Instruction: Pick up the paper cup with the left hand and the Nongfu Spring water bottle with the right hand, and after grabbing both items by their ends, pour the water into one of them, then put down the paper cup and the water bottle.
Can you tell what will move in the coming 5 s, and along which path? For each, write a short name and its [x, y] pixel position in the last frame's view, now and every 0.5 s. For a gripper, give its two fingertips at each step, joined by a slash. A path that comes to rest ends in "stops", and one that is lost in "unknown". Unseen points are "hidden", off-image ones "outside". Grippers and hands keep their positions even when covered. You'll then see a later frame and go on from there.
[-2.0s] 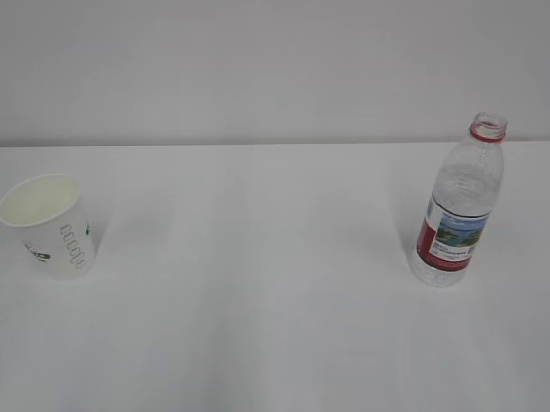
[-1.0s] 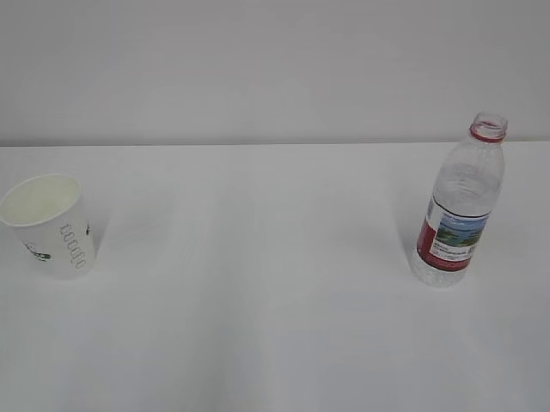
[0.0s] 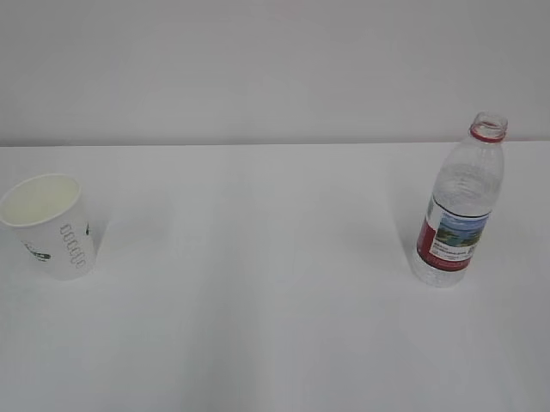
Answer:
robot's left gripper: outside outside outside outside outside outside outside outside outside/[1, 218] outside/[13, 262] outside/[27, 266]
robot's right gripper: outside outside outside outside outside outside outside outside outside [504, 228]/outside [496, 255]/[546, 241]

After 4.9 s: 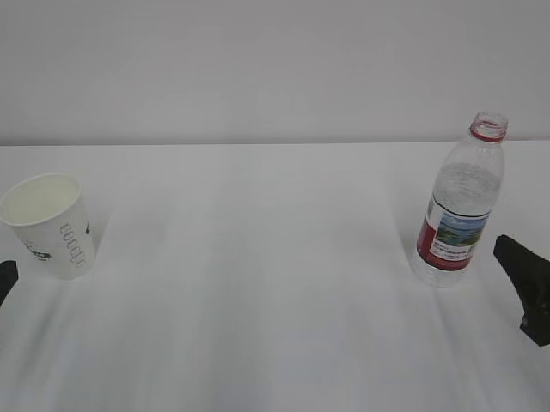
robot's left gripper: outside/[23, 265] outside/[30, 267] outside/[41, 264] outside/[46, 259] outside/[48, 253] [2, 234]/[53, 253] [3, 234]/[53, 253] [2, 231]/[52, 250] stops
robot's right gripper: [499, 247]/[548, 233] [486, 279]/[533, 262] [481, 281]/[534, 261] [479, 285]/[533, 265] [468, 283]/[520, 264] [457, 261]/[508, 246] [454, 238]/[505, 224] [440, 235]/[487, 223] [426, 234]/[471, 221] [424, 219]/[465, 207] [423, 220]/[458, 209]

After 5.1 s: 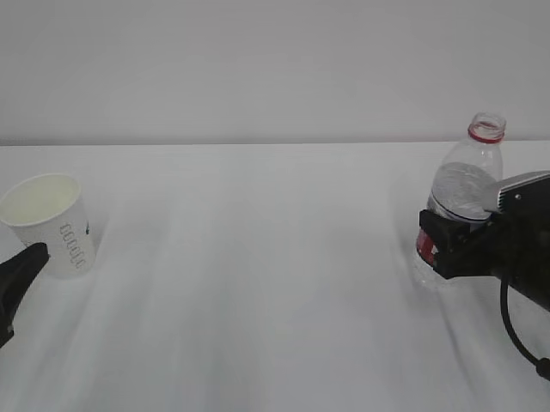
clear water bottle with red label: [458, 207] [458, 207] [479, 189] [488, 189] [497, 186] [502, 183] stops
robot's left gripper: [1, 227]/[51, 246] outside/[50, 246] outside/[43, 242] outside/[26, 237] outside/[11, 233] outside/[30, 258] [10, 284]/[62, 294] [29, 250]/[82, 258] [40, 250]/[94, 258] [34, 239]/[89, 243] [38, 244]/[92, 248]
robot's right gripper: [423, 220]/[456, 209] [426, 220]/[457, 209] [440, 205]/[474, 193] [450, 205]/[485, 191] [457, 204]/[493, 192] [460, 198]/[497, 187] stops

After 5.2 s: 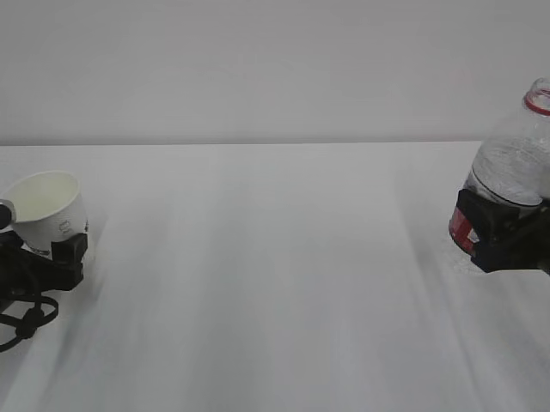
white paper cup: [51, 221] [51, 221] [51, 221] [45, 226] [37, 232] [24, 230] [24, 231] [50, 243] [76, 261] [96, 279] [117, 294]
clear water bottle with red label: [506, 182] [504, 183] [502, 184] [501, 185] [501, 185] [501, 185] [500, 185] [496, 187] [490, 189] [482, 196] [469, 204]
robot's left gripper: [42, 235]/[96, 239] [50, 236]/[103, 240] [55, 236]/[98, 239] [49, 238]/[93, 241] [42, 251]/[86, 255] [30, 244]/[76, 249] [25, 248]/[71, 256] [63, 257]/[103, 274] [93, 271]/[126, 298] [112, 286]/[141, 322] [132, 301]/[156, 344]
robot's right gripper: [462, 198]/[499, 187] [458, 200]/[495, 188] [458, 200]/[494, 188] [458, 200]/[494, 188] [458, 200]/[494, 188] [458, 200]/[494, 188] [457, 200]/[494, 188] [454, 202]/[490, 190] [449, 205]/[484, 192] [439, 216]/[472, 202] [425, 225]/[457, 209]

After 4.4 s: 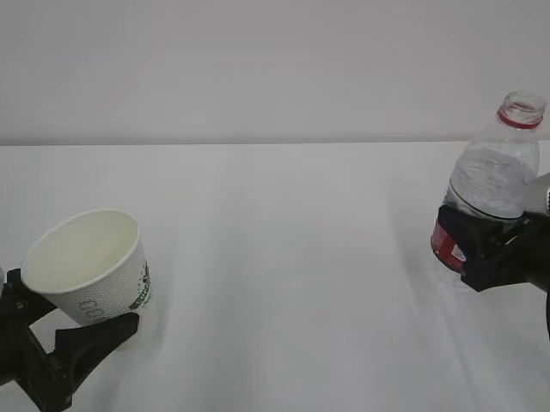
white paper cup: [92, 276] [113, 291] [143, 295] [186, 280] [235, 294] [274, 299] [306, 314] [321, 344] [321, 341] [324, 337] [329, 356]
clear water bottle with red label: [485, 194] [472, 202] [464, 207] [463, 208] [460, 210] [456, 214] [454, 216] [453, 217] [453, 217] [452, 213] [445, 205]
robot's left gripper: [109, 283]/[138, 318] [130, 299]/[155, 342] [153, 290]/[175, 335] [196, 268]/[216, 317] [244, 295]/[260, 352] [279, 305]/[295, 367] [304, 311]/[320, 378] [316, 344]/outside [317, 343]/outside [322, 341]/[338, 410] [325, 356]/outside
robot's right gripper: [442, 214]/[476, 200] [428, 223]/[460, 207] [422, 228]/[453, 212] [422, 229]/[452, 213] [420, 232]/[450, 215] [417, 235]/[447, 217] [413, 238]/[442, 219] [413, 239]/[442, 219] [412, 239]/[441, 220] [411, 231]/[440, 212] [405, 236]/[433, 214]

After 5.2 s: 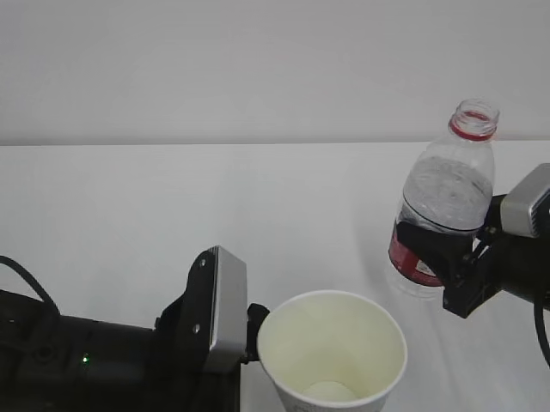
white paper cup: [332, 369] [334, 363] [353, 331] [354, 327] [351, 317] [350, 313] [349, 312] [352, 294] [355, 288] [359, 278] [364, 257]
clear water bottle with red label: [442, 203] [440, 181] [449, 138] [441, 132] [436, 140] [435, 143] [433, 147] [431, 147] [433, 125] [434, 107] [431, 96]
robot's left gripper: [325, 369]/outside [328, 364]/outside [346, 329]/[361, 398] [345, 329]/[359, 399] [343, 320]/[360, 387] [341, 316]/[359, 381] [341, 316]/[358, 381] [344, 313]/[362, 379] [348, 291]/[367, 356] [343, 293]/[362, 356] [351, 265]/[371, 327]
robot's right gripper: [400, 229]/[427, 206] [399, 206]/[426, 180] [408, 172]/[436, 140] [403, 171]/[427, 134] [403, 175]/[424, 133] [404, 177]/[423, 132] [406, 176]/[422, 130] [404, 169]/[420, 122] [404, 147]/[423, 98] [405, 122]/[422, 71] [403, 108]/[420, 56]

